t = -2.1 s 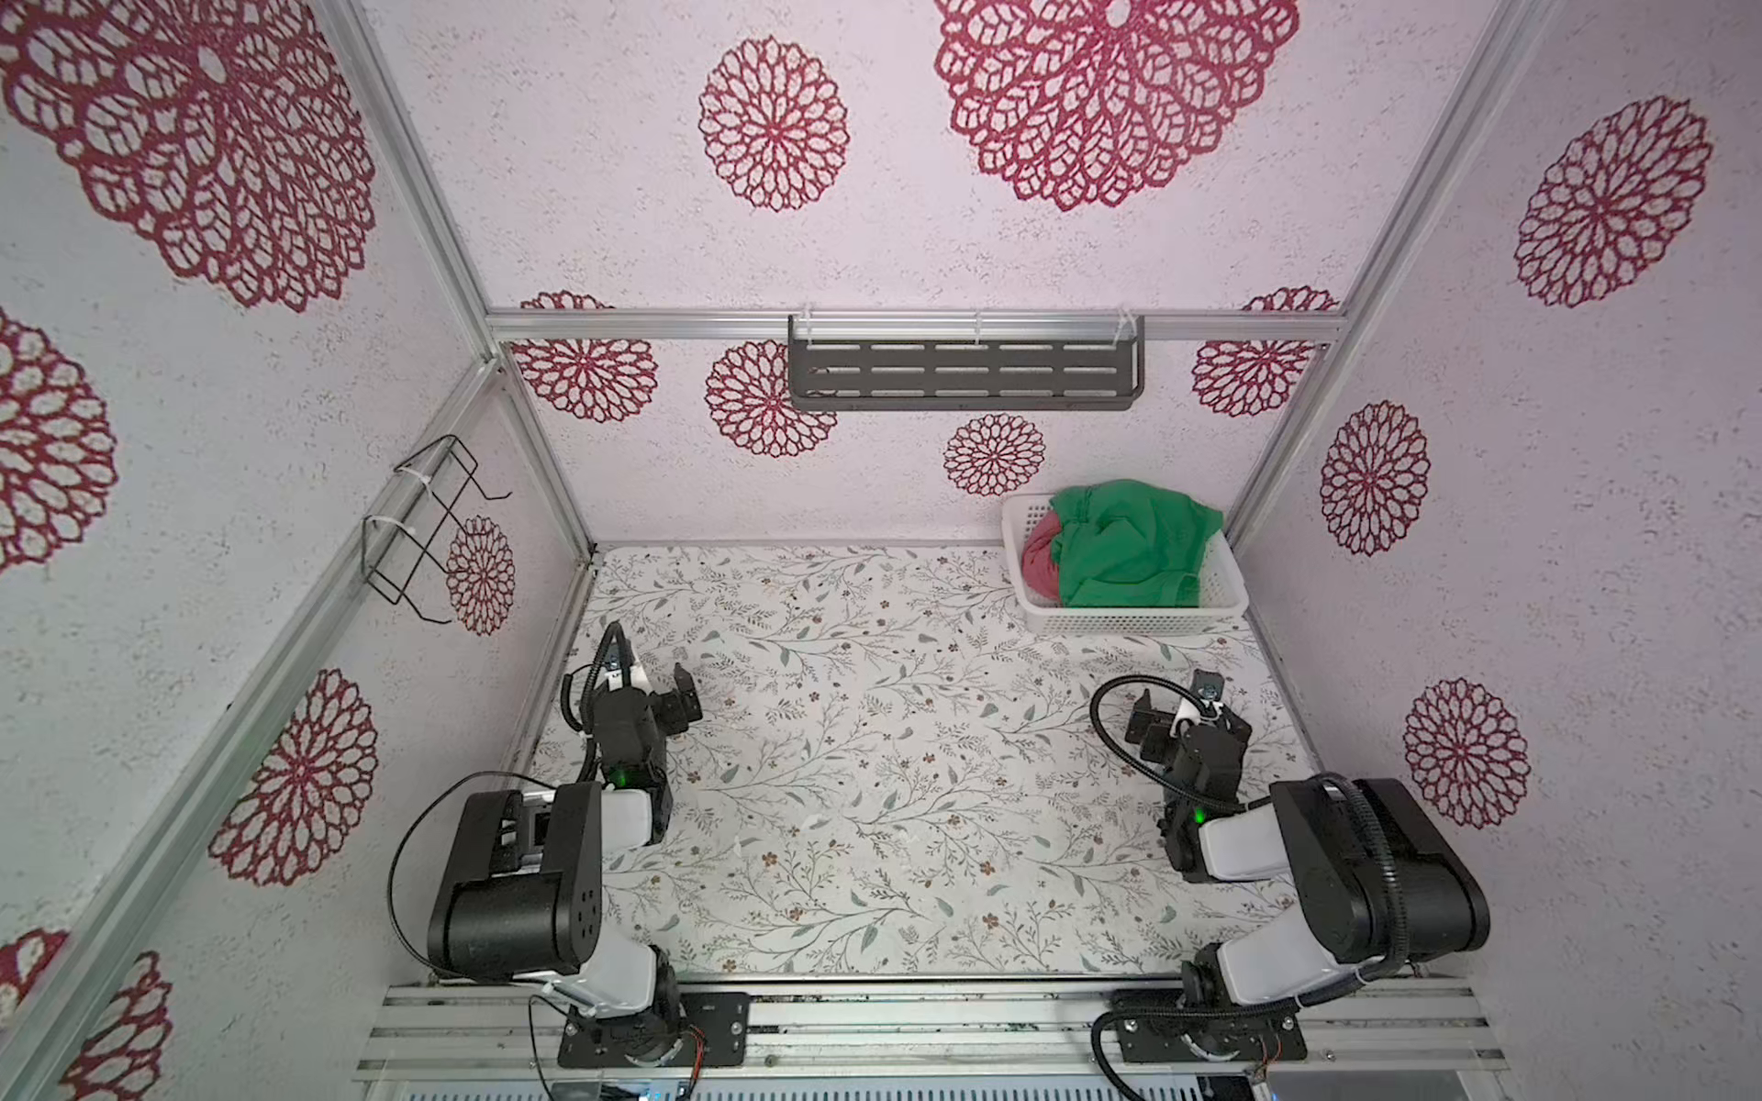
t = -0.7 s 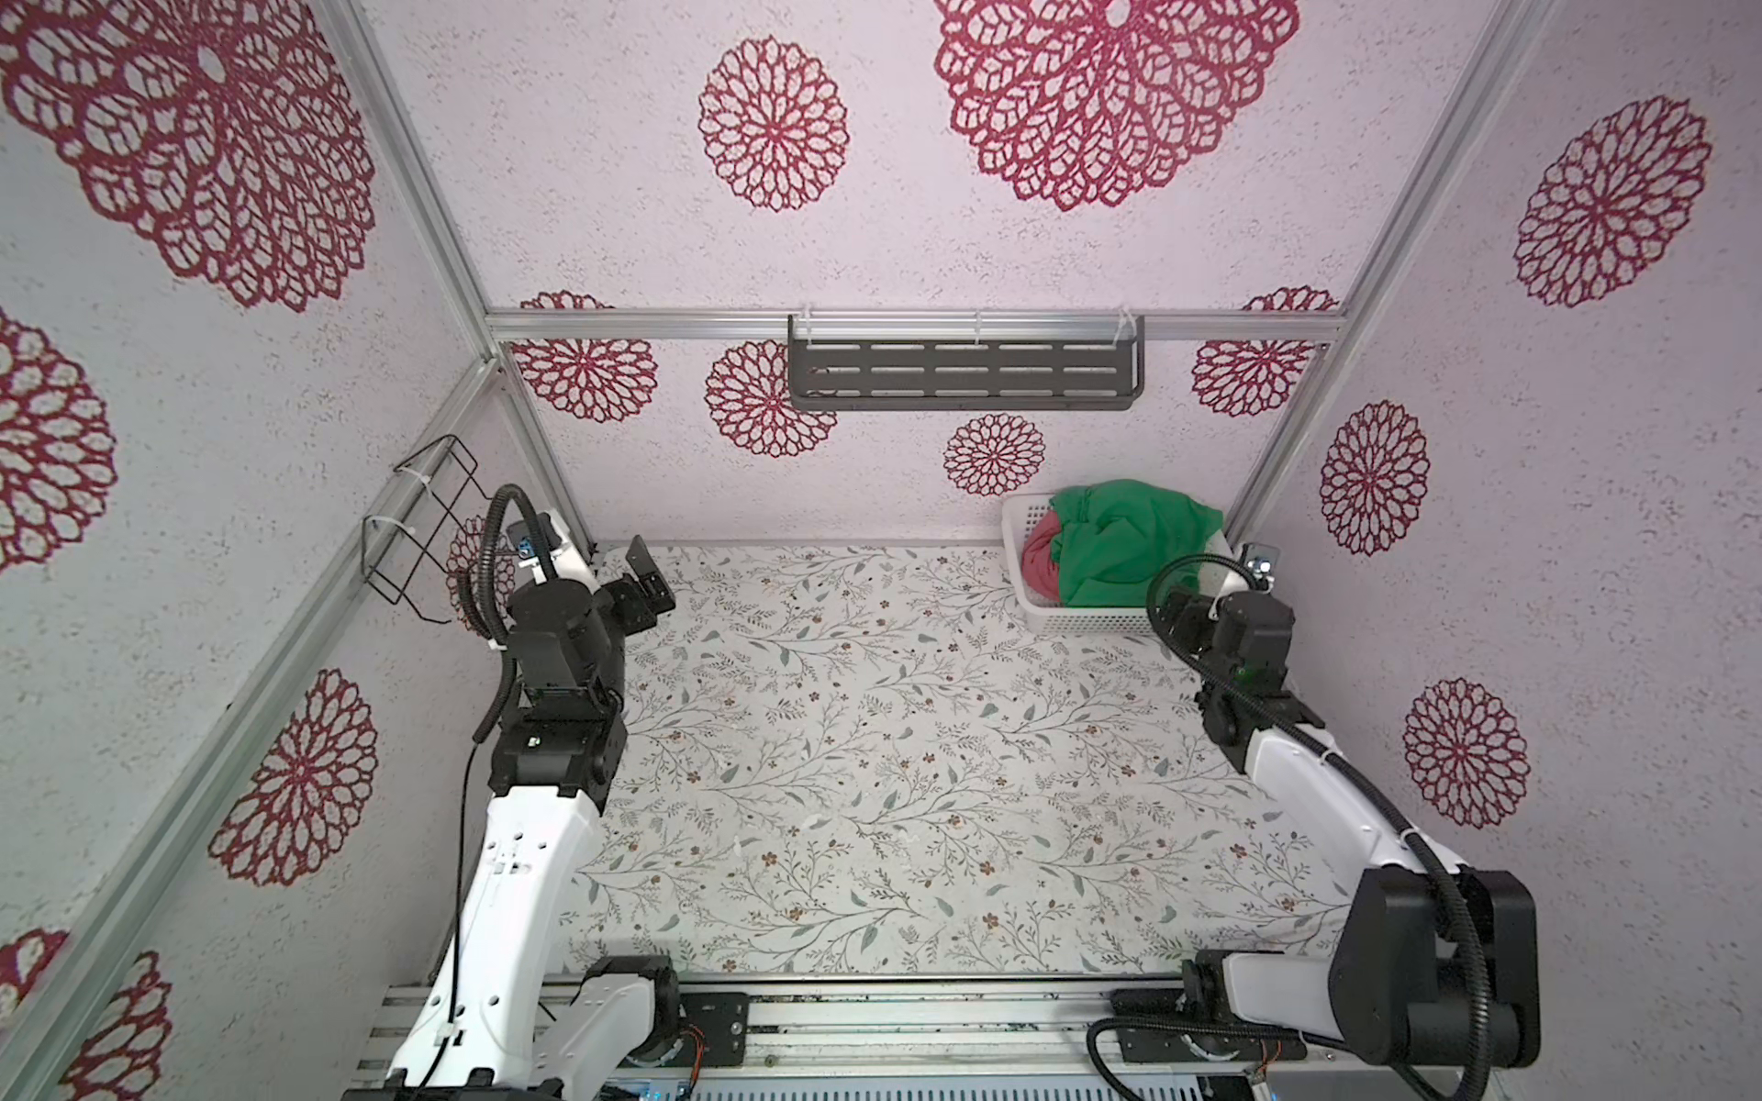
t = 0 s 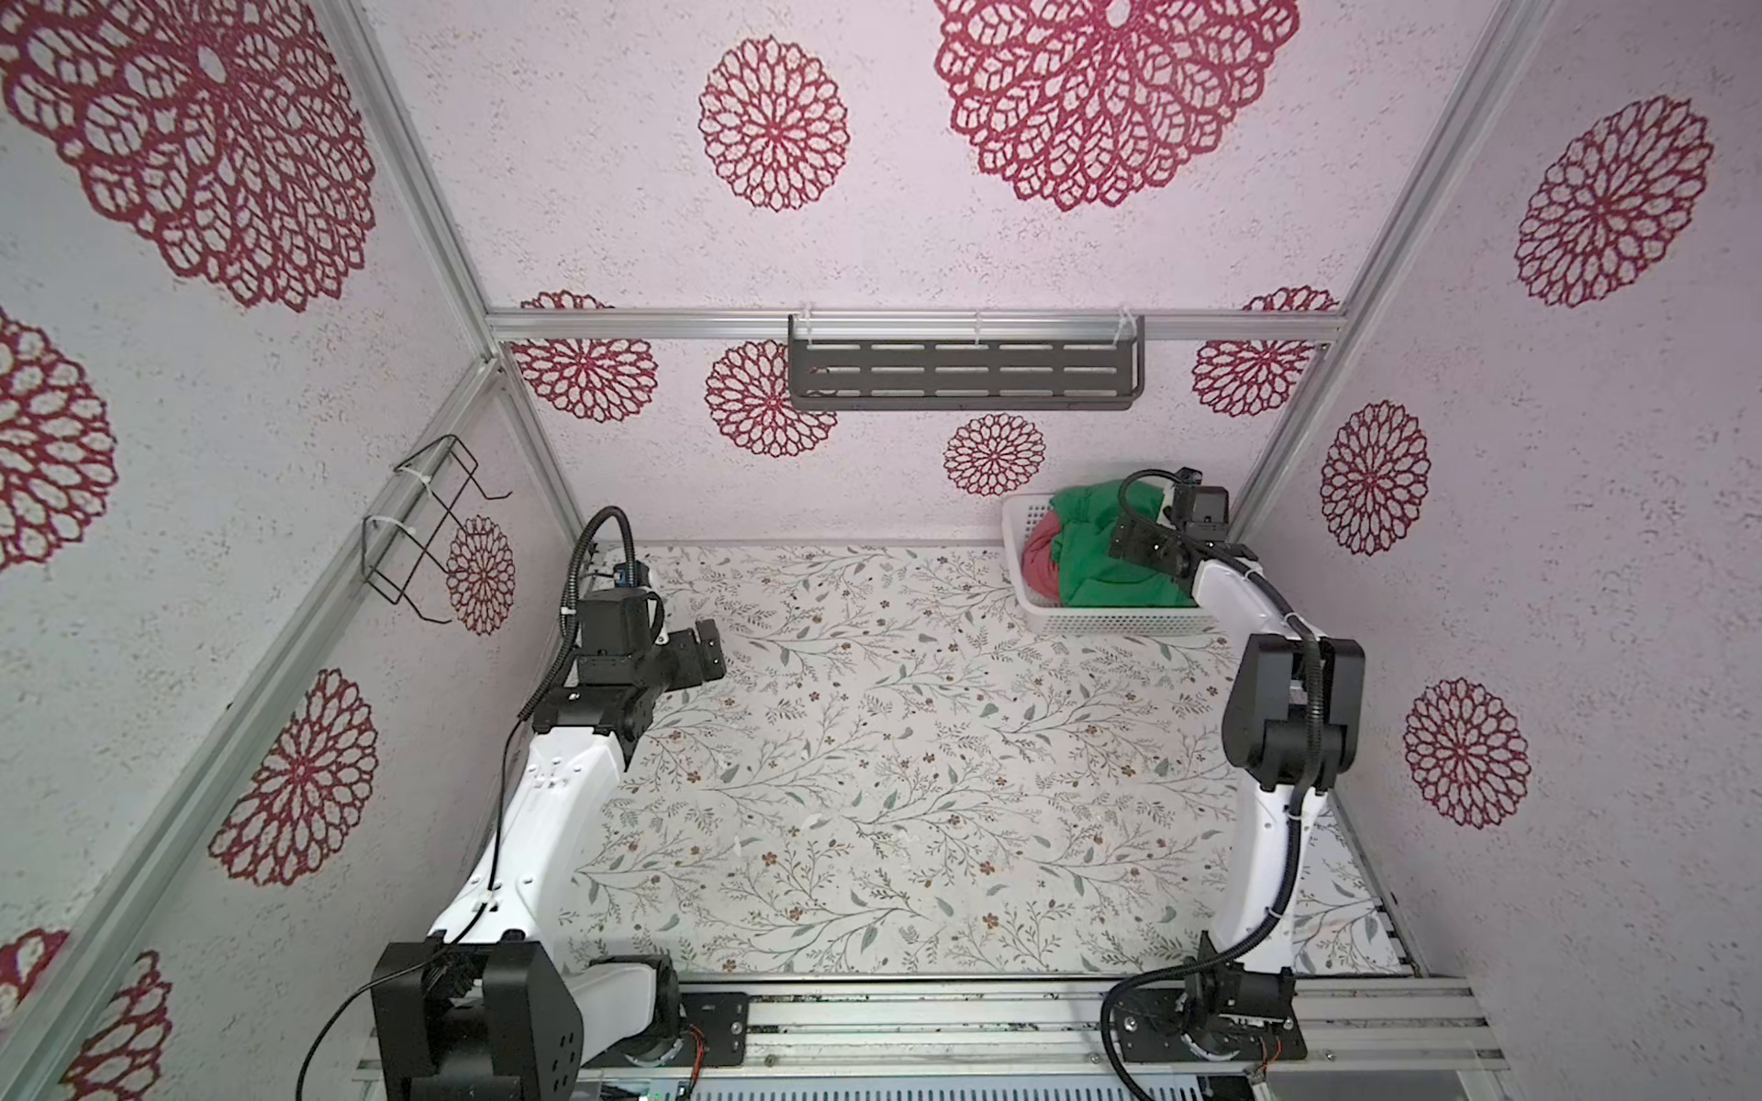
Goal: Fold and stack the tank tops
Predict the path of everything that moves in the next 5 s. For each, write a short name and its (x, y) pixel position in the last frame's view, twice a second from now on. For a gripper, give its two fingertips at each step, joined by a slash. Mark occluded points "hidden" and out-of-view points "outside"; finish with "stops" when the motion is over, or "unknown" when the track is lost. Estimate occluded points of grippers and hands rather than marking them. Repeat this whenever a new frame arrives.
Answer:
green tank top: (1126, 542) (1112, 538) (1098, 533) (1004, 572) (943, 668) (966, 721) (966, 721) (966, 721) (964, 701) (943, 701) (917, 727)
left gripper: (710, 622)/(724, 669) (713, 626)/(726, 673) (715, 629)/(729, 678) (720, 629)/(732, 679) (733, 630)/(742, 680) (793, 645)/(798, 692) (896, 676)/(902, 709) (919, 688)/(920, 708) (905, 634)/(905, 648) (867, 637)/(867, 650) (826, 680)/(826, 691)
right gripper: (1118, 531)/(1118, 553) (1114, 503)/(1114, 521) (1111, 474)/(1111, 489) (1045, 475)/(1046, 488) (1017, 575)/(1020, 598) (1055, 683)/(1058, 725) (1043, 724)/(1046, 768) (1043, 755)/(1043, 786) (1061, 713)/(1061, 725) (1048, 652)/(1050, 663) (1010, 614)/(1016, 625)

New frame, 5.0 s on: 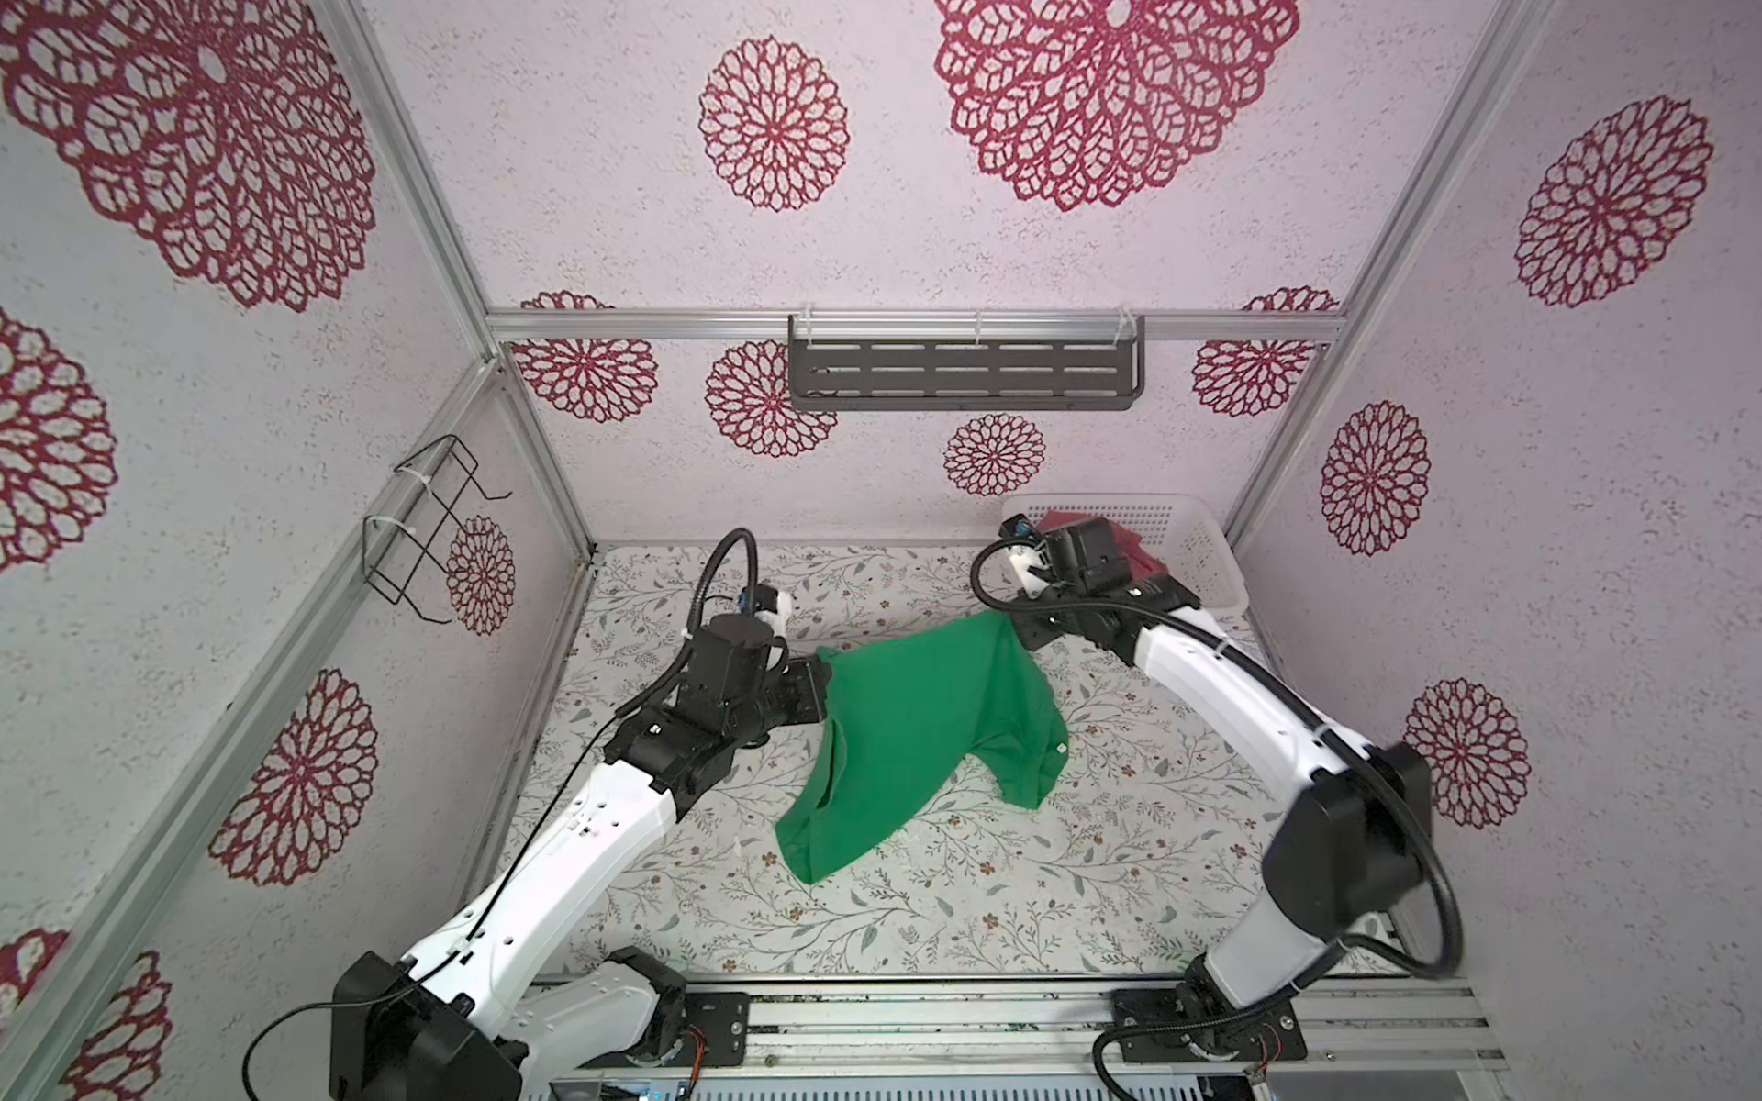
green tank top: (917, 727) (879, 724) (849, 742) (841, 733) (847, 721) stops
left gripper: (826, 680)/(826, 691) (759, 715)/(763, 726) (725, 718)/(730, 729) (720, 717)/(726, 728) (723, 716)/(729, 727) (724, 716)/(730, 727) (726, 720)/(731, 731) (730, 729)/(732, 740) (730, 729)/(732, 740) (730, 727)/(732, 738) (742, 736)/(744, 747)
right gripper: (1010, 614)/(1016, 625) (948, 601)/(953, 614) (959, 662)/(962, 678) (928, 702)/(933, 730) (886, 784)/(892, 819) (861, 812)/(871, 848) (835, 803)/(848, 836) (823, 813)/(838, 847) (836, 827)/(846, 861) (825, 831)/(832, 859) (864, 838)/(868, 851)

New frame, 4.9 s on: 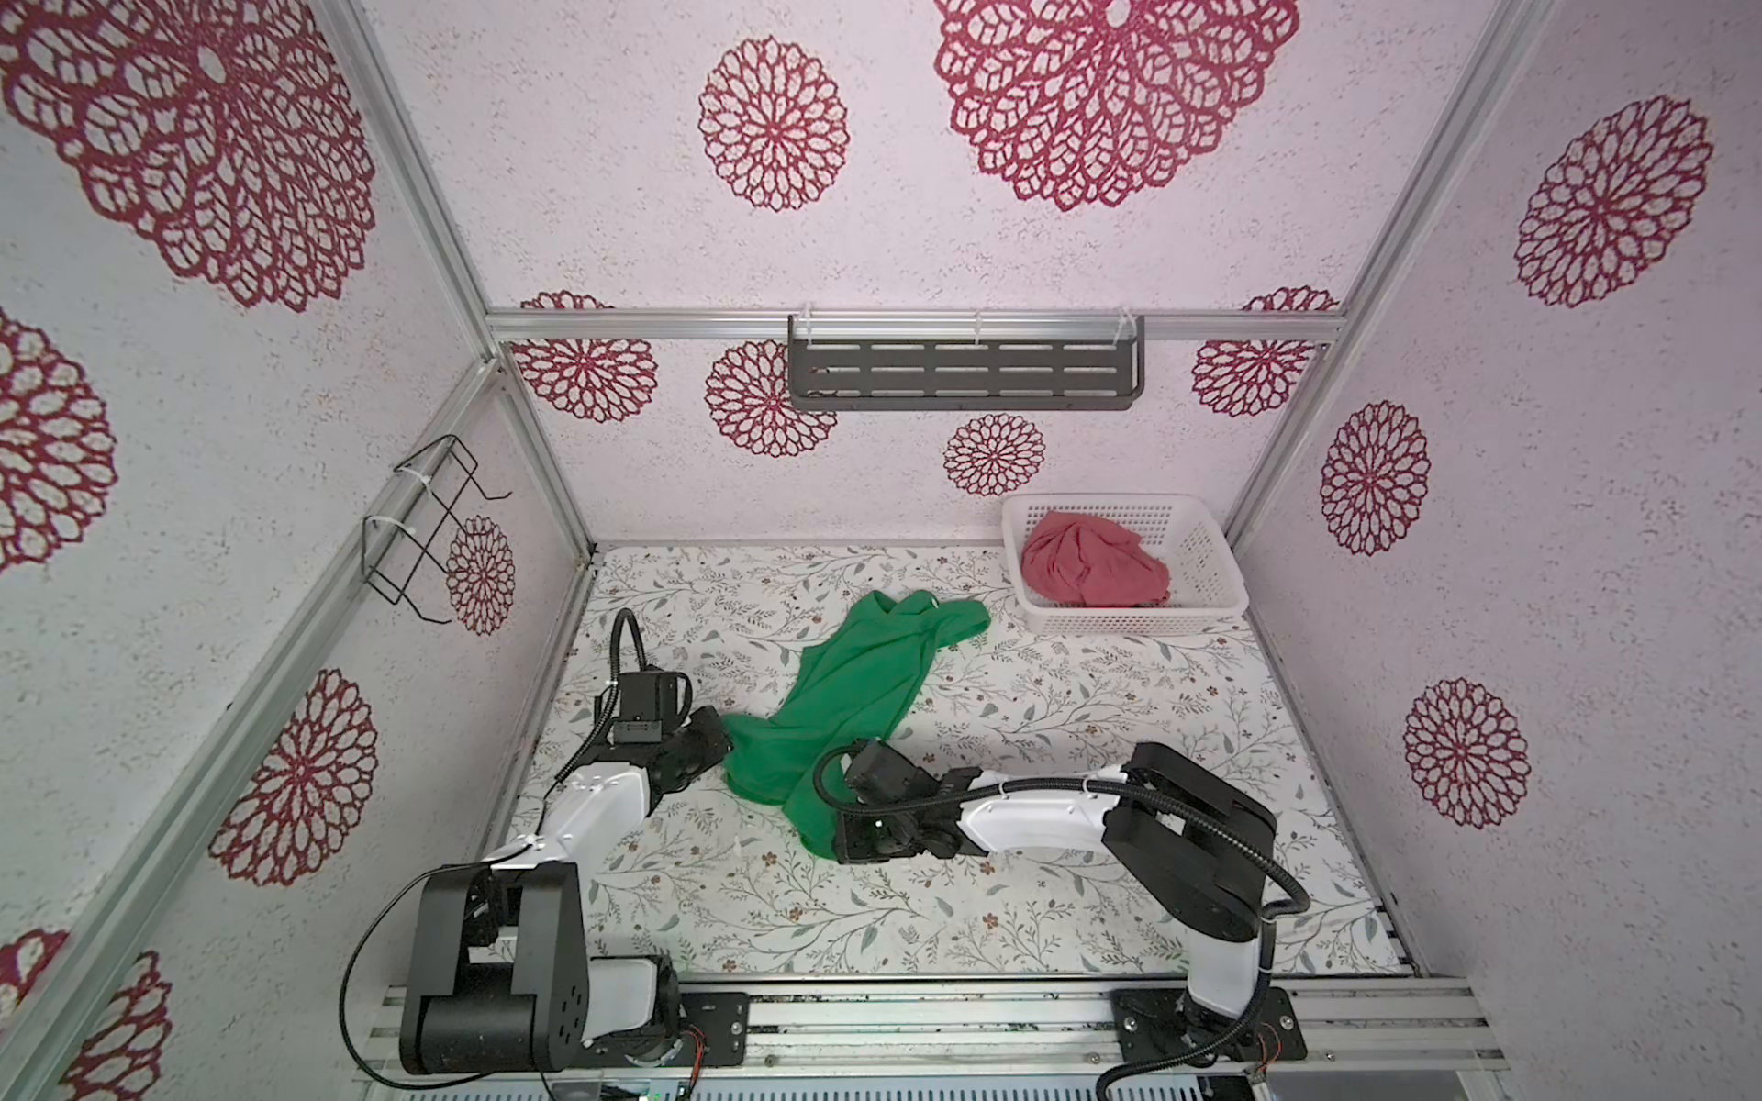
green tank top: (845, 716) (872, 722) (884, 727) (884, 727) (884, 727) (884, 727) (884, 727) (900, 688) (854, 600) (862, 680) (837, 559)
left gripper: (727, 729)/(730, 740) (782, 751)/(786, 772) (792, 771)/(796, 804) (779, 802)/(781, 831) (785, 799)/(781, 833) (810, 817)/(803, 842) (812, 829)/(809, 840) (798, 705)/(801, 716) (644, 520)/(650, 531) (686, 506)/(688, 517) (661, 501)/(666, 512)
right gripper: (834, 842)/(837, 856) (953, 830)/(958, 843) (994, 831)/(999, 845) (994, 831)/(999, 845) (994, 831)/(1000, 845) (997, 831)/(1002, 845) (997, 831)/(1002, 845) (1002, 694)/(1008, 705) (1082, 484)/(1082, 498) (1032, 493)/(1032, 506) (1027, 498)/(1027, 512)

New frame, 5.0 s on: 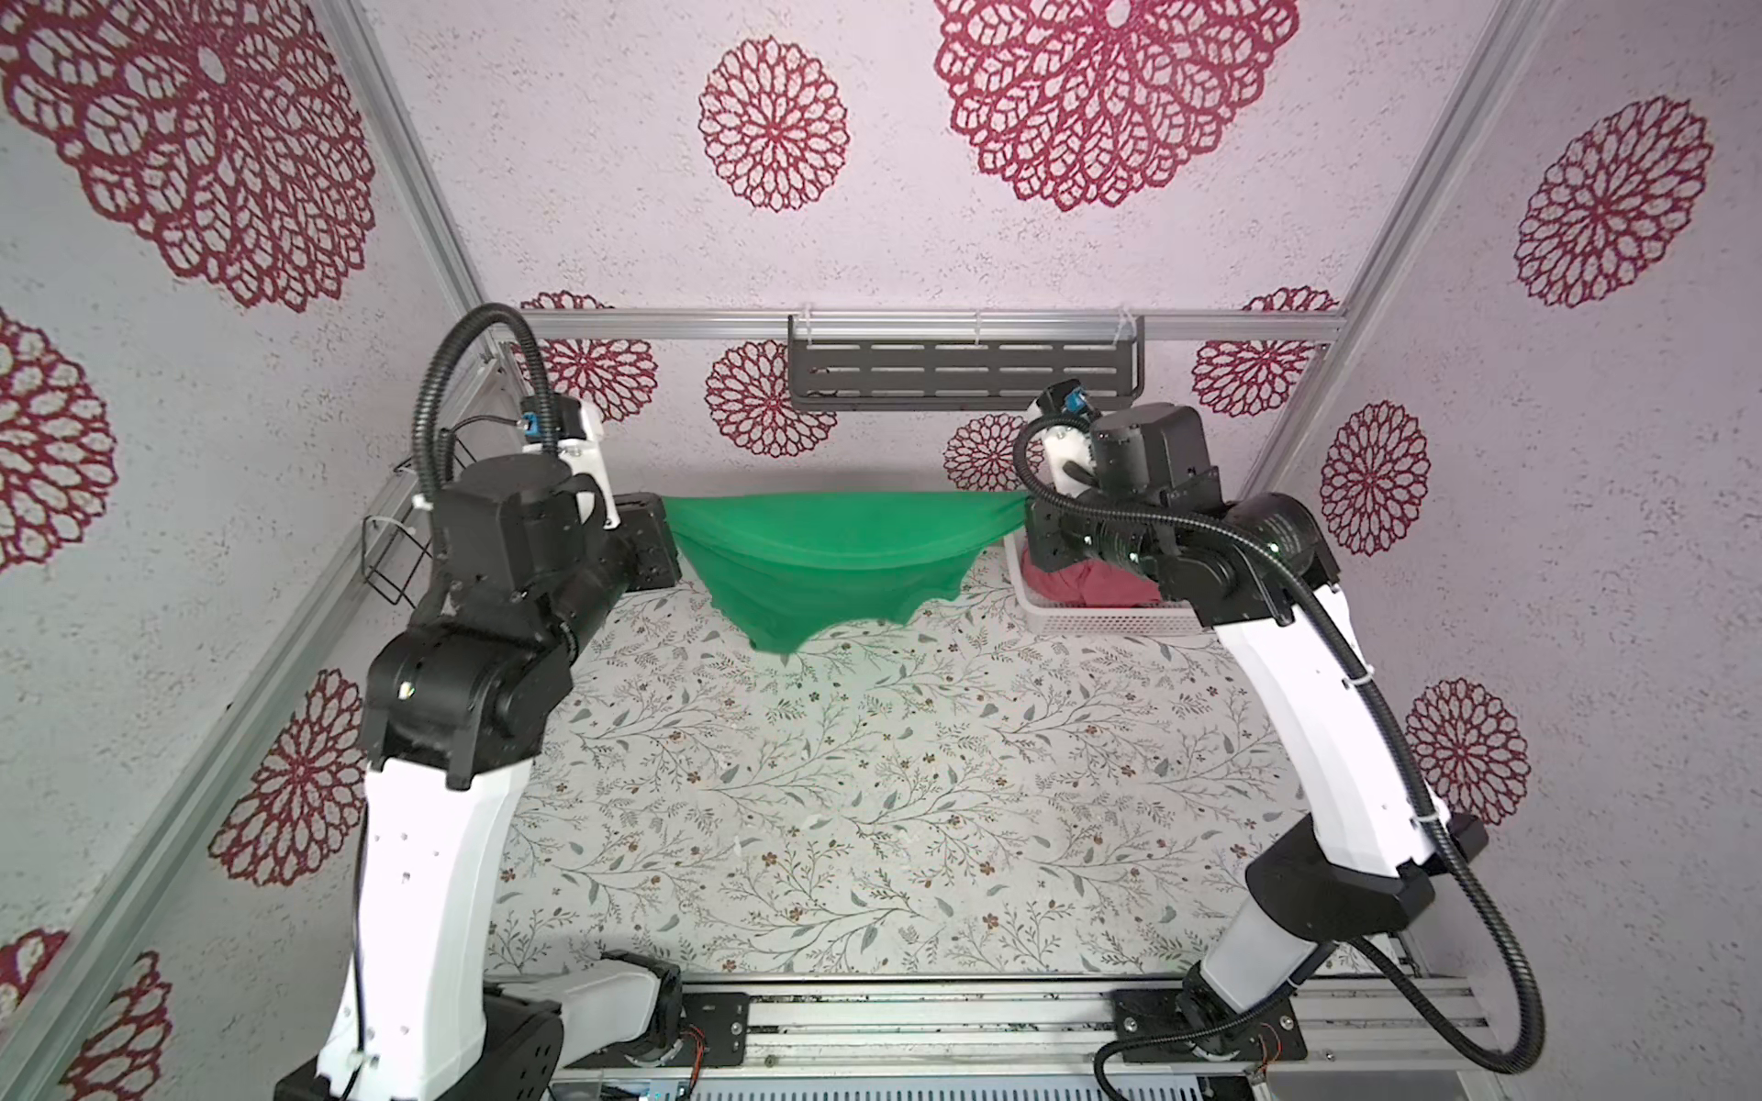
green tank top: (837, 559) (780, 690) (821, 689) (840, 637) (836, 690) (840, 734) (857, 712) (861, 721) stops
left gripper: (661, 501)/(666, 512) (592, 545)/(597, 556) (668, 553)/(672, 564) (639, 541)/(642, 552) (602, 559)/(605, 570) (624, 577)/(627, 588) (706, 564)/(710, 579) (741, 505)/(749, 545) (770, 577)/(777, 610) (798, 636)/(802, 659) (847, 618)/(847, 638)
right gripper: (1027, 498)/(1027, 512) (993, 556)/(995, 567) (968, 558)/(971, 569) (1017, 552)/(1016, 563) (1056, 572)/(1054, 583) (1047, 584)/(1045, 595) (987, 570)/(988, 585) (952, 541)/(960, 581) (954, 625)/(964, 664) (957, 706)/(967, 741) (966, 726)/(973, 762)

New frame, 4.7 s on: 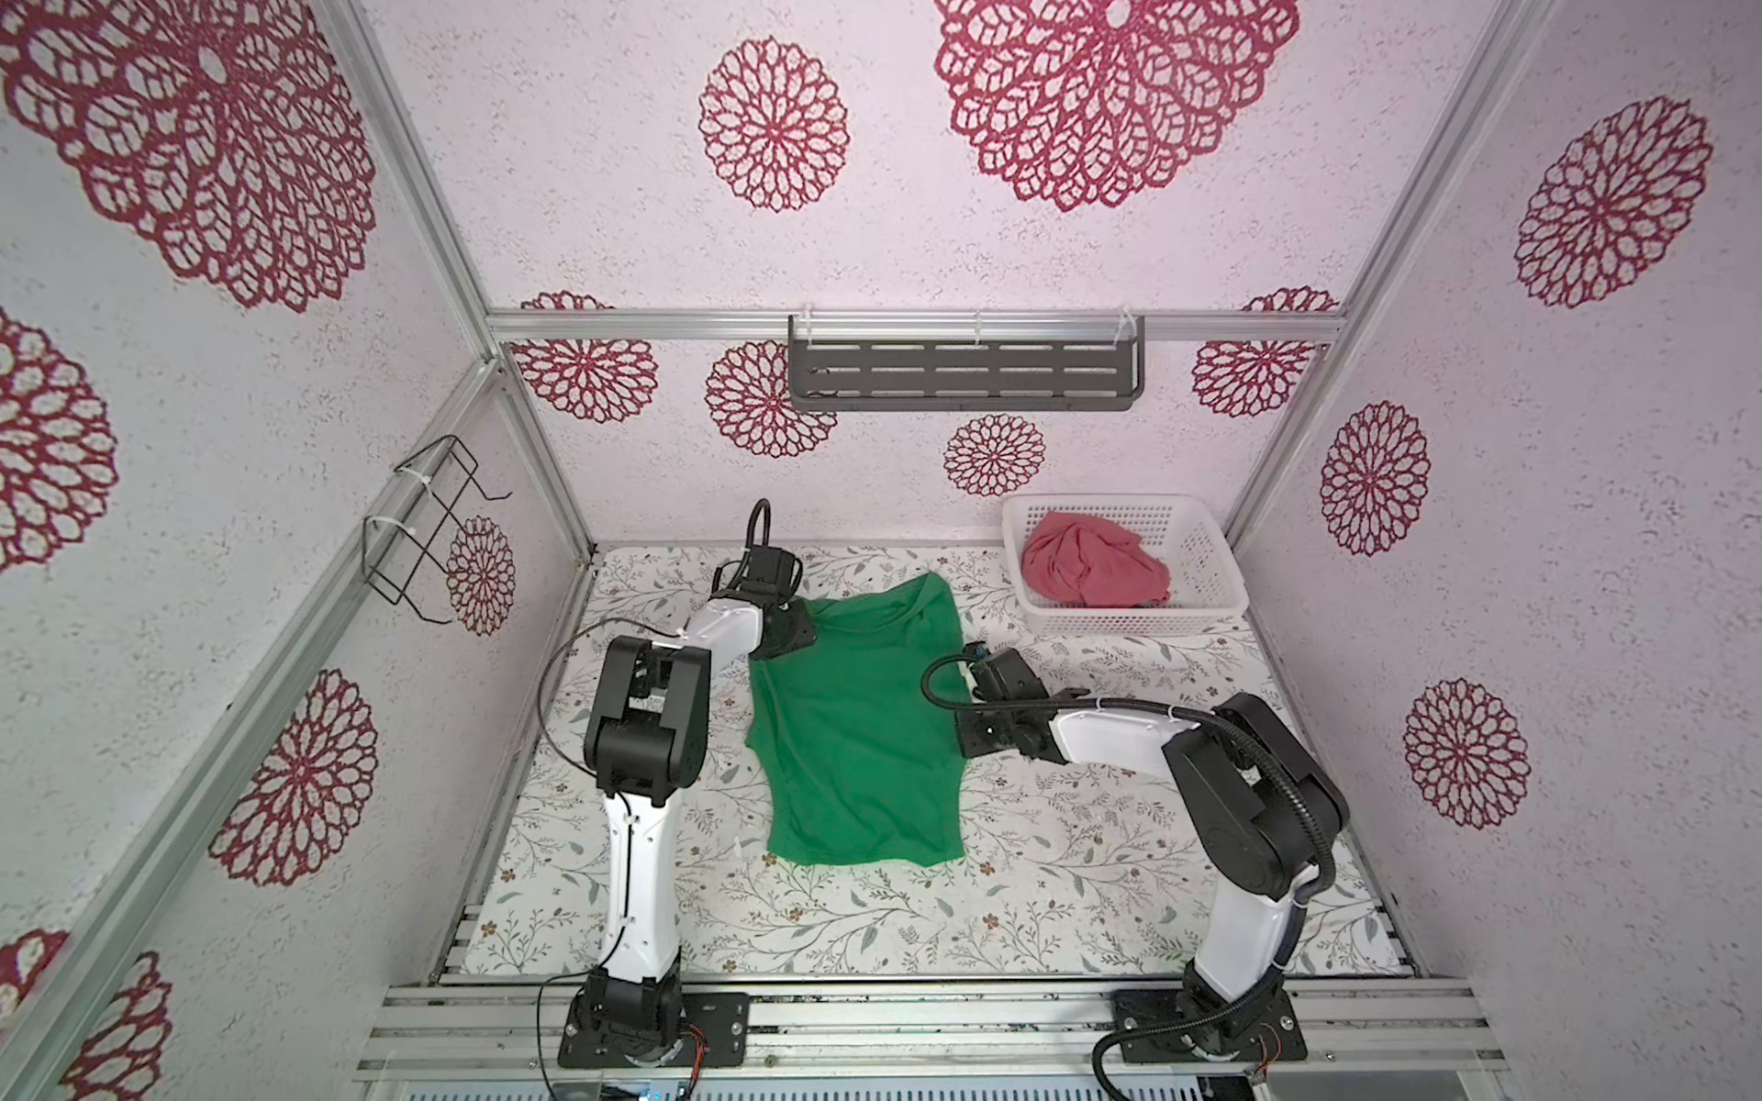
left gripper: (809, 622)/(812, 636) (880, 615)/(878, 639) (886, 630)/(885, 660) (802, 671)/(810, 701) (822, 625)/(824, 645) (835, 601)/(835, 634) (849, 670)/(851, 710) (869, 742)/(865, 784) (843, 764)/(839, 806) (826, 794)/(814, 831) (834, 811)/(809, 848)
right gripper: (955, 721)/(964, 754) (976, 730)/(981, 768) (982, 722)/(986, 760) (968, 695)/(976, 725) (986, 751)/(994, 782) (985, 763)/(993, 803) (998, 702)/(1005, 743) (1040, 704)/(1043, 747) (1071, 725)/(1066, 767) (1074, 747)/(1061, 784) (1072, 751)/(1059, 786)

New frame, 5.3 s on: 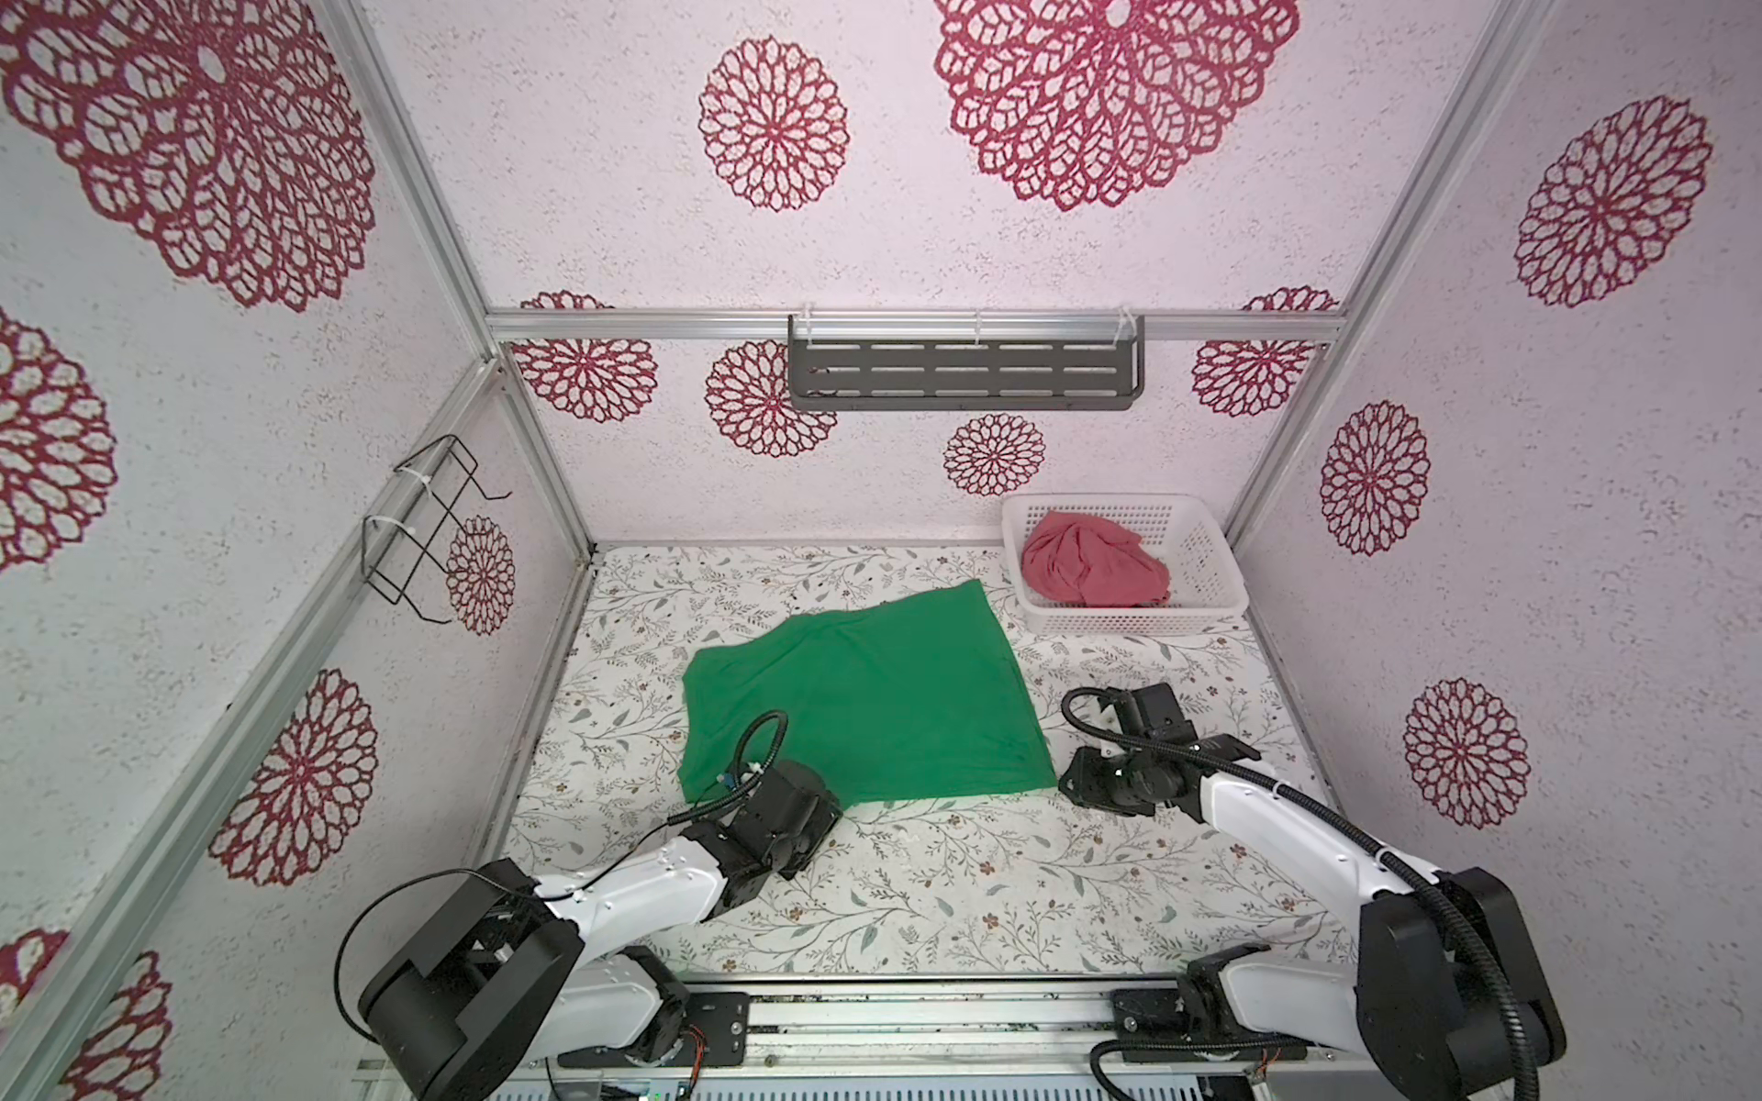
green tank top: (870, 705) (870, 705) (870, 705) (864, 746) (867, 740) (867, 732) stops
left gripper: (837, 806)/(815, 845) (831, 806)/(818, 834) (829, 809)/(820, 823) (807, 853)/(798, 864) (804, 826)/(798, 837) (807, 782)/(801, 793) (810, 732)/(808, 749) (790, 698)/(791, 733) (738, 717)/(742, 760) (715, 764)/(703, 801) (711, 747)/(695, 776)
right gripper: (1071, 754)/(1057, 787) (1052, 757)/(1041, 787) (1052, 779)/(1046, 793) (1054, 845)/(1052, 859) (1049, 809)/(1046, 823) (1043, 740)/(1041, 754) (1034, 707)/(1034, 725) (1035, 673)/(1032, 706) (1051, 673)/(1040, 706) (1034, 689)/(1024, 722) (1030, 695)/(1022, 726)

